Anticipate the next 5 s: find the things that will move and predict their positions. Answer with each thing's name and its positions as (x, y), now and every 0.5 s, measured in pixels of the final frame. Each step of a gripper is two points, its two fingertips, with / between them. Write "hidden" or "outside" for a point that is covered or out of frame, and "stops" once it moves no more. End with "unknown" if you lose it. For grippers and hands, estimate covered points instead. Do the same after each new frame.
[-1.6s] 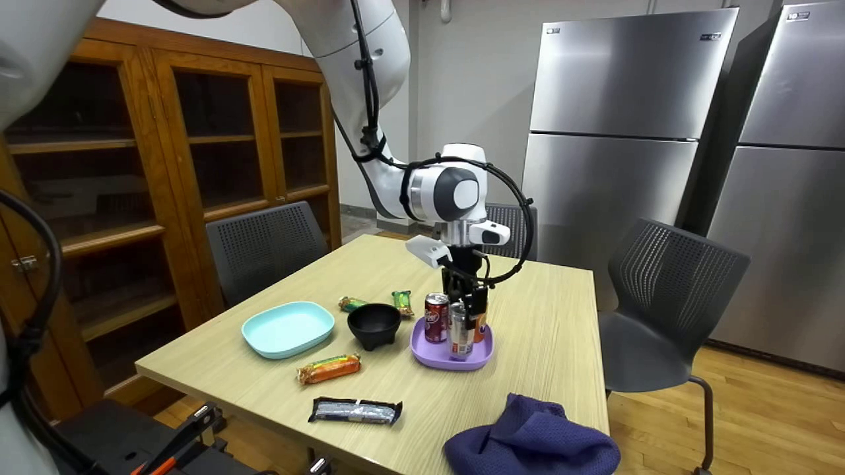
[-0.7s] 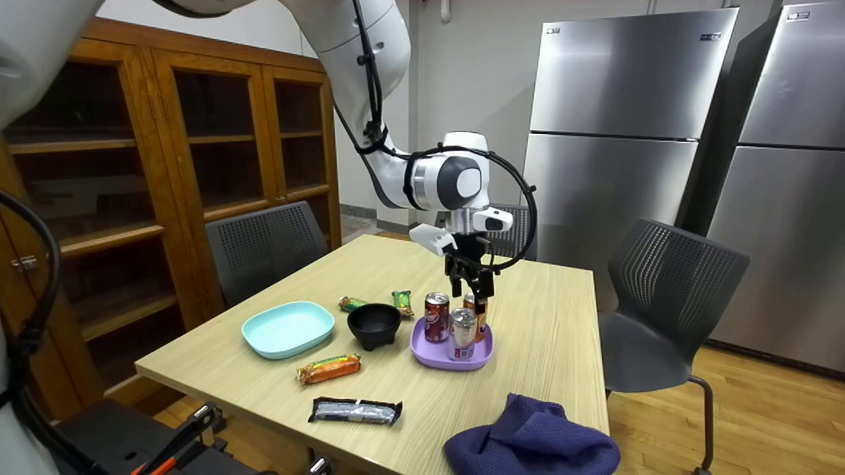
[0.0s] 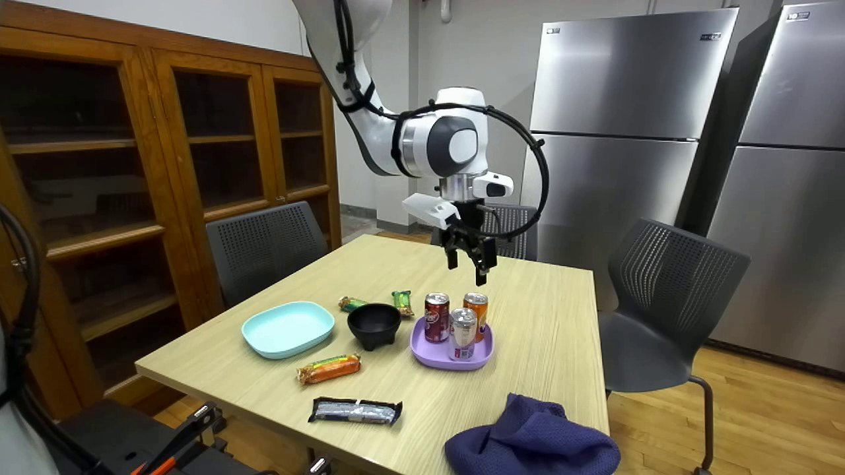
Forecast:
gripper: (482, 285)/(454, 270) (472, 287)/(437, 273) (478, 290)/(440, 277) (475, 292)/(436, 278) (444, 293)/(405, 281) (405, 302)/(364, 291) (373, 319)/(332, 306) (352, 335)/(314, 319) (348, 350)/(312, 335) (342, 367)/(308, 351) (345, 372)/(312, 355)

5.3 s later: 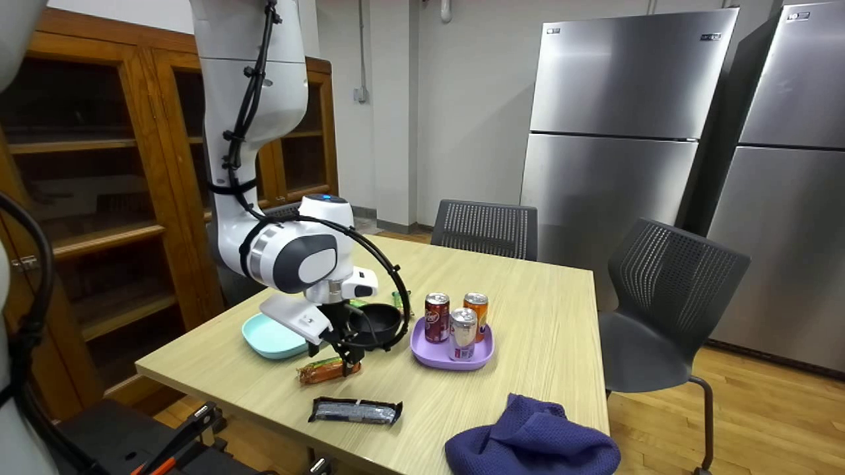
orange snack bar: (329, 369) (328, 370) (327, 367) (323, 351) (304, 336) (287, 326) (281, 319) (277, 315) (278, 319) stops
gripper: (347, 372)/(314, 356) (339, 373)/(322, 365) (338, 370)/(324, 363) (337, 351)/(321, 345) (318, 335)/(302, 330) (291, 326)/(275, 322) (283, 317)/(266, 314) (288, 316)/(272, 313) (286, 318)/(271, 314) (292, 316)/(264, 309) (299, 311)/(267, 302)

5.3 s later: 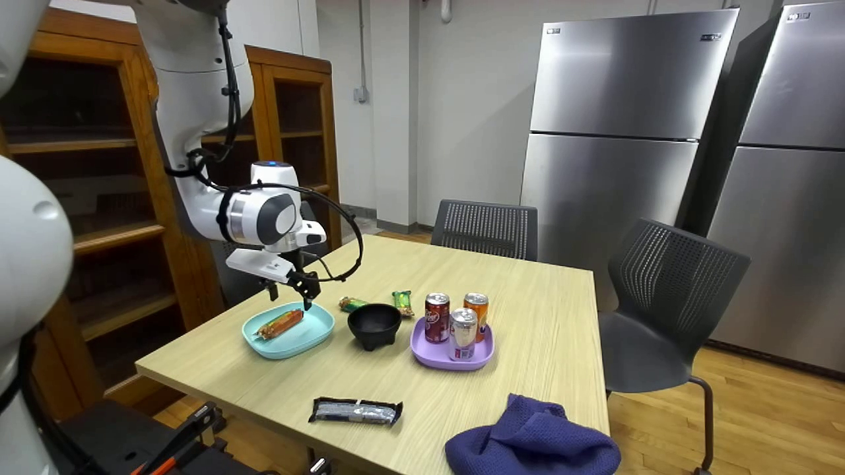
gripper: (307, 307)/(276, 299) (324, 295)/(289, 292) (334, 293)/(299, 292) (332, 294)/(297, 293) (325, 298)/(288, 300) (338, 295)/(302, 299) (354, 287)/(319, 292) (364, 286)/(331, 292) (370, 290)/(338, 298) (373, 296)/(342, 306) (375, 299)/(345, 308)

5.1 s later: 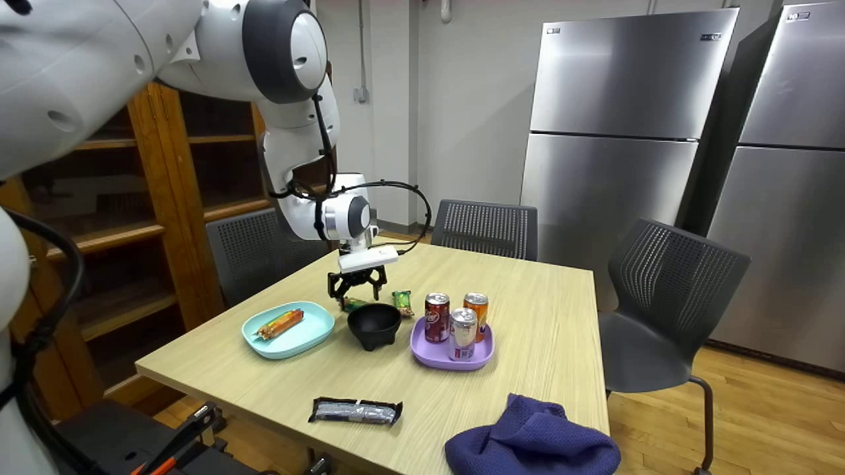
green snack bar: (359, 307) (359, 307) (361, 307) (361, 300) (353, 286) (334, 288) (322, 300) (312, 313) (302, 322) (298, 327) (298, 330)
gripper: (375, 299)/(345, 309) (375, 301)/(346, 310) (368, 308)/(355, 312) (365, 300)/(353, 304) (357, 287)/(345, 291) (341, 289)/(328, 291) (328, 302)/(313, 303) (320, 318)/(305, 319) (311, 325)/(296, 326) (310, 327)/(288, 327) (320, 307)/(283, 308)

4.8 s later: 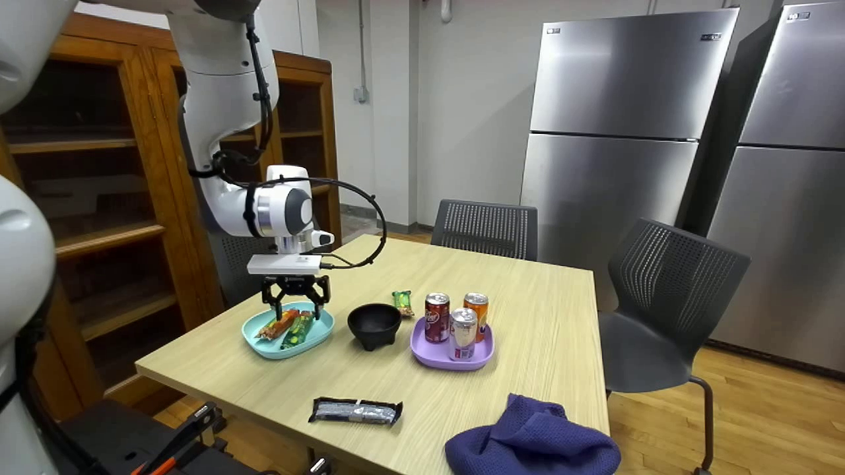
gripper: (316, 318)/(282, 319) (329, 291)/(292, 293) (357, 277)/(322, 280) (388, 272)/(355, 276) (387, 273)/(353, 277) (393, 280)/(360, 284) (408, 286)/(376, 289) (412, 290)/(381, 293) (414, 292)/(383, 295) stops

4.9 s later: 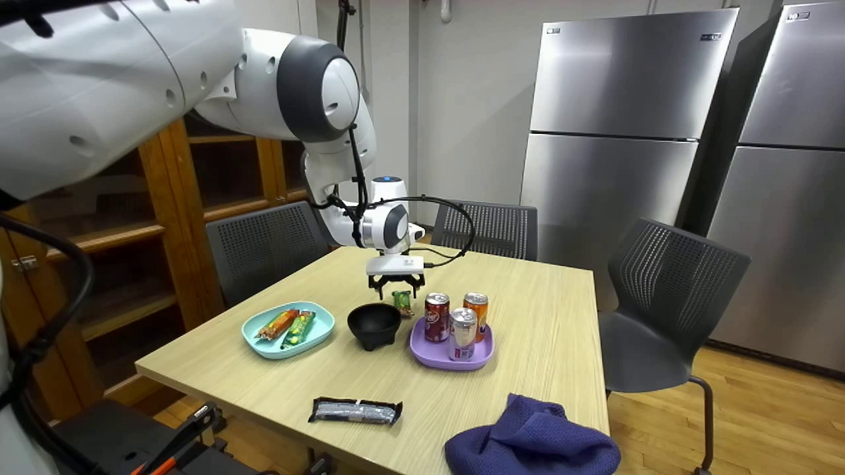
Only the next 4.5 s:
green snack bar: (403, 303) (401, 300) (395, 289) (372, 270) (334, 265) (305, 275) (291, 293) (284, 306) (284, 315) (283, 321)
gripper: (414, 296)/(383, 299) (408, 299)/(392, 301) (405, 285)/(391, 287) (379, 265)/(365, 267) (342, 259)/(328, 262) (316, 270)/(301, 272) (299, 292)/(284, 294) (298, 303)/(283, 304) (300, 307)/(282, 308) (315, 296)/(281, 298)

